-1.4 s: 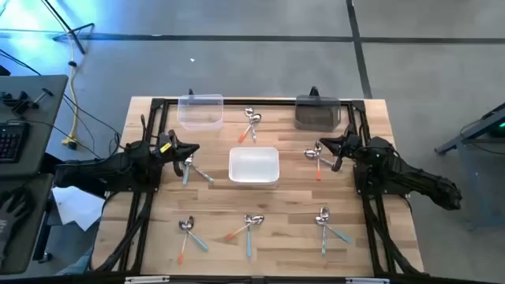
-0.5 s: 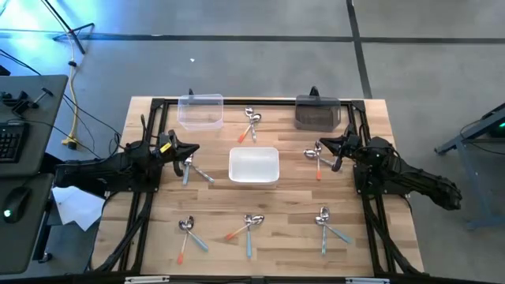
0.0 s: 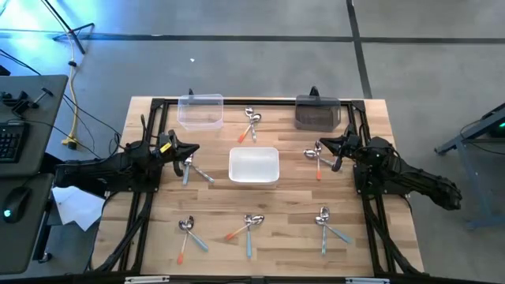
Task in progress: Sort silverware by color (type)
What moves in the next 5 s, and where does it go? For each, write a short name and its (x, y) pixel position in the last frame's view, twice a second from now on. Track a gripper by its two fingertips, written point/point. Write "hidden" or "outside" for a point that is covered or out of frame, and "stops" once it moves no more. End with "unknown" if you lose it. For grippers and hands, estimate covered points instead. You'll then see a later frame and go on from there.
gray-handled spoon: (323, 160) (323, 160) (323, 160) (323, 160) (323, 160) (323, 160) (323, 160) (323, 160) (322, 161) (322, 162) (319, 151)
robot's right gripper: (320, 140)/(320, 140) (320, 140)/(320, 140) (320, 140)/(320, 140) (321, 137)/(321, 137) (326, 131)/(326, 131) (321, 135)/(321, 135) (318, 154)/(321, 151) (323, 164)/(326, 159) (325, 165)/(328, 161) (325, 162)/(326, 162) (322, 152)/(322, 152)

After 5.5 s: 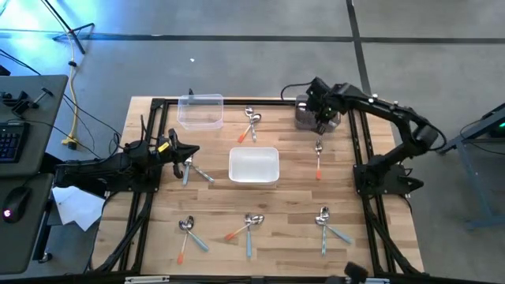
robot's left gripper: (200, 148)/(200, 148) (199, 147)/(199, 147) (199, 147)/(199, 147) (199, 146)/(199, 146) (199, 147)/(199, 147) (199, 147)/(200, 147) (202, 149)/(202, 149) (207, 147)/(207, 147) (217, 134)/(217, 134) (239, 128)/(241, 130) (245, 126)/(249, 131)
robot's right gripper: (320, 118)/(320, 118) (319, 116)/(319, 116) (317, 119)/(318, 118) (318, 115)/(318, 115) (290, 130)/(290, 130) (282, 136)/(282, 136) (282, 133)/(282, 133) (288, 118)/(288, 118) stops

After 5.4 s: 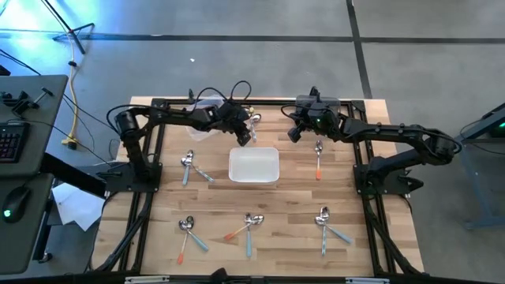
clear plastic container: (206, 118) (205, 118) (203, 115) (200, 113) stops
robot's left gripper: (246, 125)/(250, 130) (219, 140)/(220, 141) (201, 131)/(201, 131) (194, 125)/(194, 125) (190, 122)/(190, 122) (195, 120)/(195, 120) (230, 115)/(230, 115) (245, 126)/(246, 128) stops

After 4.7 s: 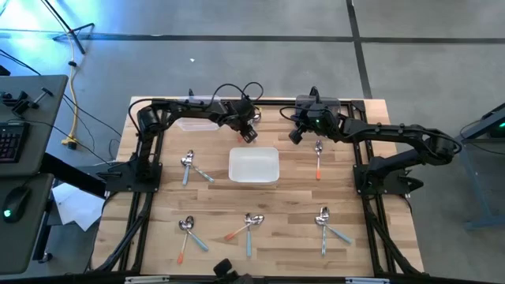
orange-handled spoon: (250, 128) (249, 126) (246, 123) (242, 110) (225, 107) (205, 107) (198, 109) (200, 114) stops
robot's left gripper: (245, 126)/(249, 130) (245, 126)/(246, 127) (244, 122)/(244, 122) (242, 108)/(242, 109) (212, 106)/(212, 106) (198, 107)/(198, 108) (197, 113)/(197, 113) (198, 117)/(198, 117) (199, 117)/(200, 118) (196, 114)/(199, 117) (205, 107)/(206, 108)

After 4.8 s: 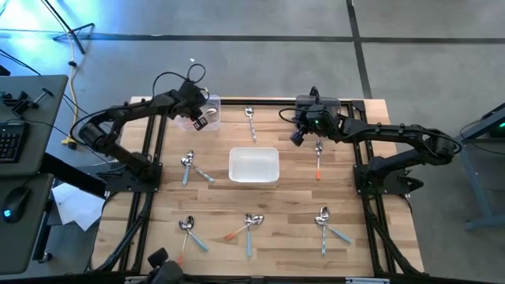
robot's left gripper: (198, 110)/(200, 112) (213, 107)/(213, 107) (217, 106)/(217, 106) (220, 105)/(220, 105) (216, 103)/(216, 103) (205, 119)/(205, 119) (197, 136)/(197, 136) (195, 131)/(195, 131) (195, 130)/(195, 130) (208, 136)/(208, 136) (222, 151)/(222, 151)
robot's right gripper: (293, 119)/(293, 119) (294, 120)/(294, 120) (296, 120)/(296, 120) (296, 120)/(296, 120) (296, 120)/(296, 120) (296, 120)/(296, 120) (296, 120)/(296, 120) (296, 119)/(296, 119) (296, 119)/(296, 119) (289, 127)/(289, 127) (284, 138)/(284, 138)

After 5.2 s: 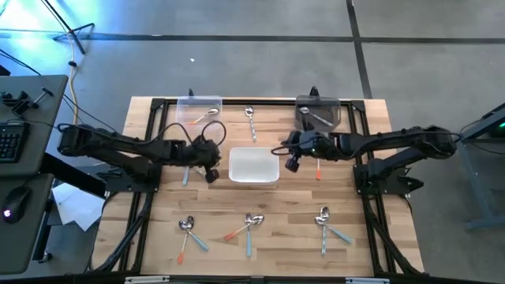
blue-handled spoon: (193, 236) (193, 236) (193, 236) (193, 236) (193, 236) (193, 236) (193, 236) (195, 235) (202, 227) (227, 197) (255, 164)
robot's left gripper: (222, 159)/(222, 159) (228, 181)/(228, 181) (231, 200)/(231, 200) (197, 218)/(197, 219) (197, 224)/(193, 234) (198, 231)/(194, 240) (195, 228)/(190, 236) (195, 231)/(194, 233) (197, 229)/(197, 229) (231, 190)/(231, 190) (249, 165)/(249, 166)
robot's right gripper: (281, 143)/(281, 143) (271, 152)/(271, 152) (271, 153)/(271, 153) (273, 148)/(273, 148) (273, 148)/(273, 148) (274, 148)/(274, 148) (274, 149)/(274, 149) (273, 146)/(273, 146) (273, 145)/(273, 145) (273, 147)/(273, 147) (279, 142)/(279, 142)

